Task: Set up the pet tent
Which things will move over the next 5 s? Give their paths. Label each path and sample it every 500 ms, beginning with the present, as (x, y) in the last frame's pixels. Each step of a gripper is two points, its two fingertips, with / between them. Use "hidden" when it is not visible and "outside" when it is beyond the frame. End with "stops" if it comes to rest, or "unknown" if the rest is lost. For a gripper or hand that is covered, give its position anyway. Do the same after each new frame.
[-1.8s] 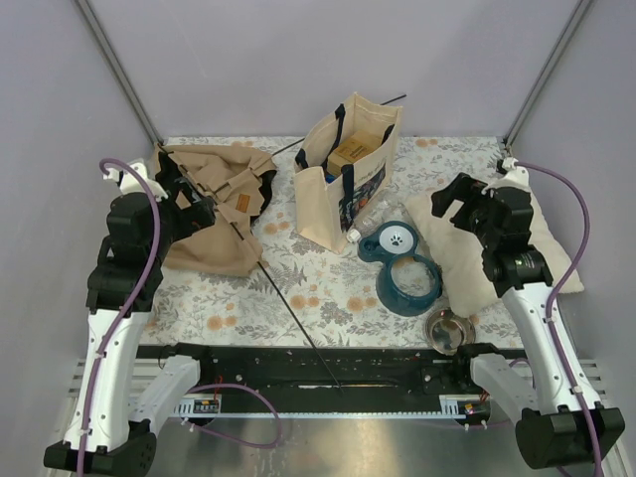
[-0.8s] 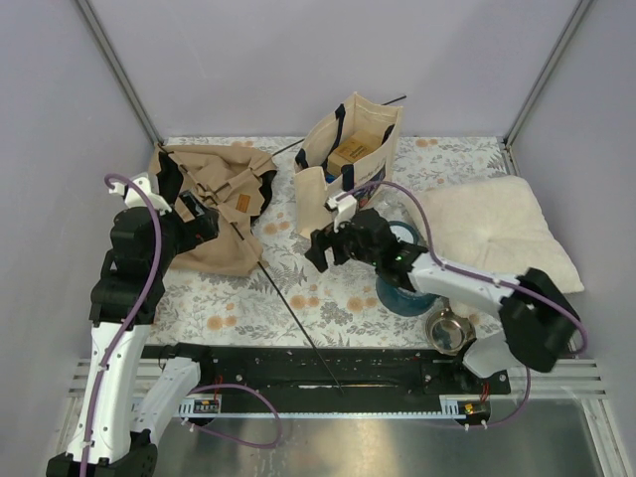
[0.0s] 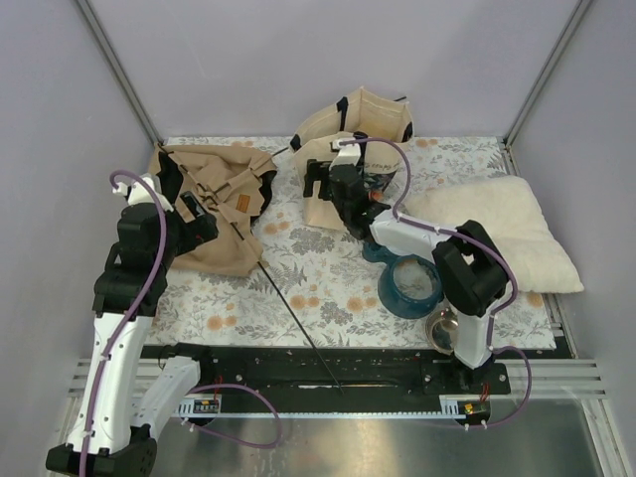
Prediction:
tan fabric pet tent: (206, 206) (206, 206) (206, 206) (206, 206) (206, 206) (205, 205) (202, 202) (200, 198) (200, 194) stops
canvas tote bag: (352, 159) (371, 151) stops
robot's left gripper: (177, 231)/(212, 216) (181, 231)/(216, 216) (193, 239)/(225, 222) (223, 262)/(249, 244) (240, 282)/(264, 266) (253, 298)/(277, 284) (263, 287)/(285, 273) (280, 277)/(288, 273) (288, 273)/(289, 272) stops
robot's right gripper: (308, 176)/(339, 175) (329, 169)/(359, 172) (314, 205)/(340, 197) (328, 297)/(347, 284) (314, 351)/(328, 330) (312, 345)/(313, 345) (304, 332)/(304, 332) (298, 324)/(298, 324) (297, 325)/(299, 324) (285, 337)/(308, 322) (295, 338)/(310, 328)

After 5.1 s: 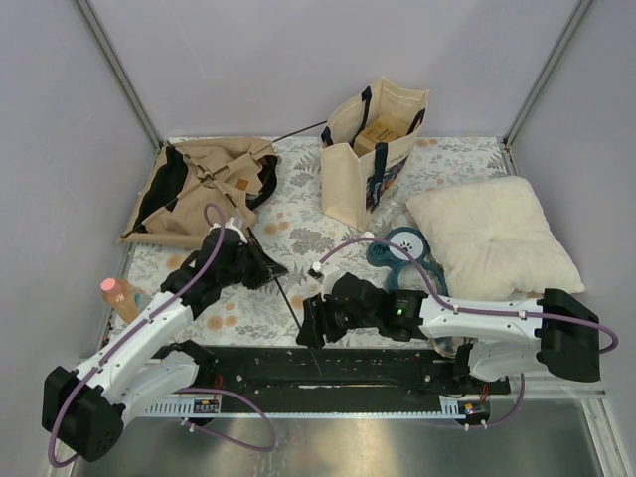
tan fabric pet tent: (201, 192) (200, 191) (199, 189) (193, 179) (193, 178) (193, 178) (191, 175) stops
thin black tent pole: (262, 253) (260, 251) (254, 245) (239, 228) (241, 223) (246, 222) (242, 206) (240, 195) stops
robot's left gripper: (285, 270)/(286, 270) (280, 272)/(286, 268) (246, 247)/(275, 234) (225, 249)/(248, 232) (217, 245)/(243, 225) (212, 253)/(234, 233) (232, 253)/(254, 236) (224, 232)/(244, 212) (220, 226)/(228, 213) (230, 223)/(237, 210) (234, 219)/(243, 210)
robot's right gripper: (297, 341)/(310, 332) (302, 339)/(302, 339) (301, 326)/(301, 326) (290, 289)/(290, 289) (290, 281)/(290, 281) (295, 283)/(295, 283) (283, 252)/(283, 252) (281, 245)/(281, 245) (280, 244)/(280, 244) (276, 244)/(276, 244) (272, 244)/(272, 244)

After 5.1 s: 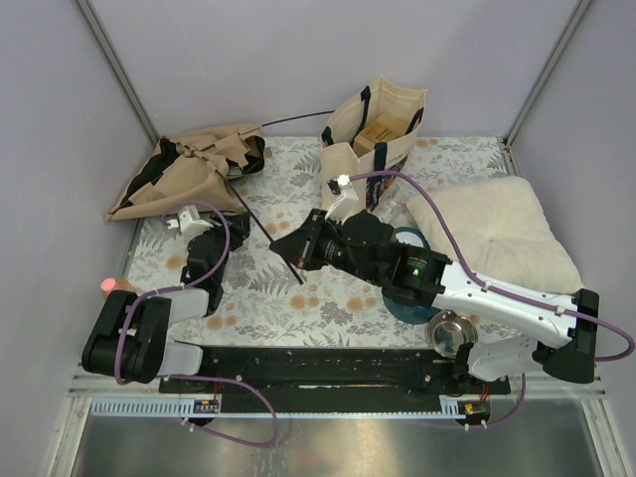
tan fabric pet tent: (189, 172) (189, 172) (189, 172) (188, 171) (191, 181) (191, 186) (187, 186) (183, 186) (177, 186) (171, 184) (164, 181)
thin black tent pole: (236, 194) (237, 194) (237, 194) (234, 204) (233, 219) (214, 225) (215, 213) (217, 201) (216, 192) (206, 187) (197, 178)
robot's left gripper: (237, 220)/(247, 212) (242, 214)/(250, 209) (244, 213)/(244, 213) (245, 221)/(245, 221) (250, 240)/(250, 240) (247, 251)/(247, 251) (248, 246)/(248, 246) (249, 251)/(249, 251) (245, 256)/(245, 256) (244, 255)/(244, 255) (244, 262)/(244, 262)
robot's right gripper: (272, 244)/(272, 244) (271, 244)/(271, 244) (271, 244)/(271, 244) (272, 266)/(272, 266) (277, 292)/(277, 292) (256, 303)/(256, 303) (252, 277)/(252, 277) (242, 264)/(242, 264) (236, 263)/(236, 263) (231, 250)/(231, 250) (221, 238)/(221, 238)

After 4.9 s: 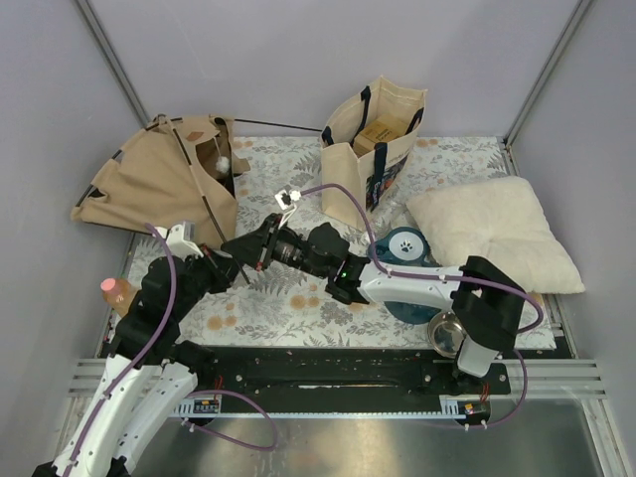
tan fabric pet tent: (165, 181) (162, 181) (163, 182) (164, 184) (165, 185) (165, 187) (168, 194) stops
thin black tent pole: (197, 180) (196, 171) (199, 171) (198, 173) (196, 175) (200, 177) (213, 183) (213, 185) (211, 186) (209, 186) (207, 183)
robot's left gripper: (244, 262)/(244, 262) (248, 263)/(248, 263) (253, 260)/(253, 260) (255, 260)/(255, 260) (257, 265)/(257, 265) (258, 267)/(258, 267) (260, 277)/(260, 277) (256, 282)/(256, 282) stops
robot's right gripper: (223, 242)/(223, 242) (218, 225)/(218, 225) (218, 221)/(218, 221) (224, 225)/(224, 225) (223, 235)/(223, 235) (223, 240)/(225, 238) (232, 257)/(240, 251) (237, 275)/(249, 264) (238, 283)/(243, 276) (236, 278)/(236, 278) (238, 271)/(238, 271)

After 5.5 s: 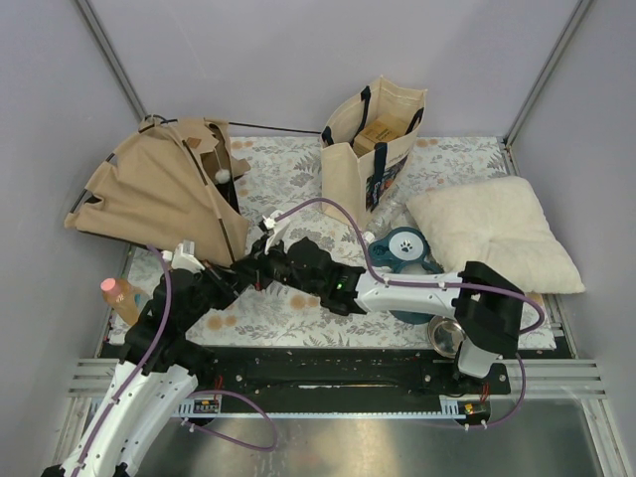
robot's right gripper: (233, 262)/(233, 262) (233, 253)/(233, 253) (230, 250)/(230, 250) (229, 249)/(229, 249) (230, 248)/(230, 248) (226, 247)/(226, 247) (227, 246)/(227, 246) stops

